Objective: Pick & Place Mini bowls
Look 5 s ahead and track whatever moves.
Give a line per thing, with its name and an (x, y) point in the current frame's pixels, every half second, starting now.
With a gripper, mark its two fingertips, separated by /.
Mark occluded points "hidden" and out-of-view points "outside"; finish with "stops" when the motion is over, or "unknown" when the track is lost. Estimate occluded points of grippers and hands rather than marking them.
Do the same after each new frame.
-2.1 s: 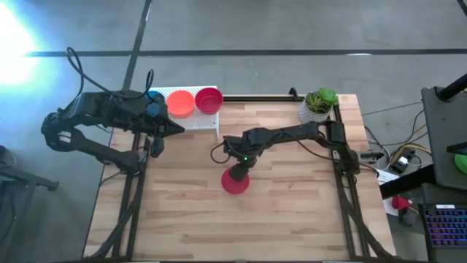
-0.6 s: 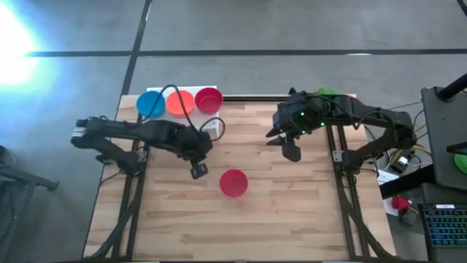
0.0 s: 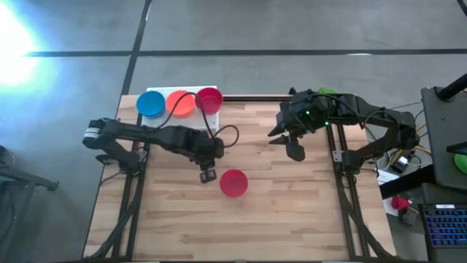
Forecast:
dark red mini bowl: (234, 183) (234, 183) (234, 183) (233, 183) (231, 186) (223, 137) (210, 96) (208, 93) (209, 95) stops
robot's left gripper: (213, 161)/(214, 164) (227, 165)/(228, 169) (229, 169)/(230, 172) (228, 171)/(229, 174) (229, 174)/(229, 174) (219, 131)/(219, 131) (200, 88)/(200, 88) (197, 87)/(197, 87) (198, 90)/(198, 90) (196, 89)/(200, 90) (196, 85)/(198, 86)

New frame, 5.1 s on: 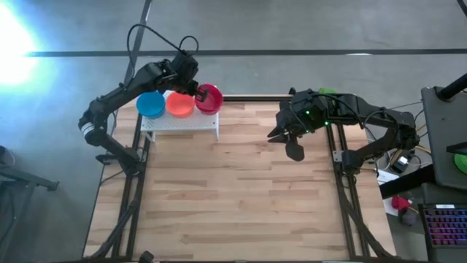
robot's left gripper: (196, 87)/(196, 87) (195, 92)/(195, 92) (192, 87)/(192, 87) (177, 92)/(177, 92) (160, 106)/(160, 106) (152, 121)/(152, 121) (131, 127)/(131, 127) (120, 131)/(120, 131) (126, 131)/(126, 131) (154, 130)/(154, 130) (175, 134)/(175, 134)
robot's right gripper: (269, 141)/(268, 138) (268, 141)/(268, 138) (269, 141)/(269, 138) (281, 129)/(281, 129) (311, 129)/(311, 129) (322, 137)/(322, 137) (336, 139)/(336, 139) (354, 140)/(354, 140) (354, 143)/(354, 143) (335, 148)/(335, 148) (316, 152)/(316, 152)

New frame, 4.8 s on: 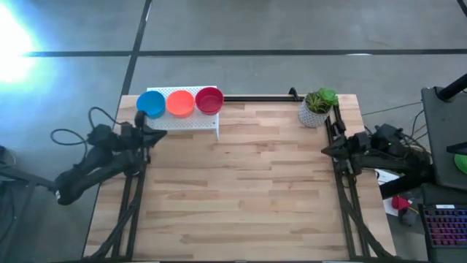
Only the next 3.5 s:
robot's left gripper: (169, 132)/(169, 132) (179, 140)/(179, 140) (182, 152)/(182, 152) (182, 156)/(182, 156) stops
robot's right gripper: (322, 151)/(322, 151) (309, 155)/(309, 155) (300, 160)/(300, 160) stops

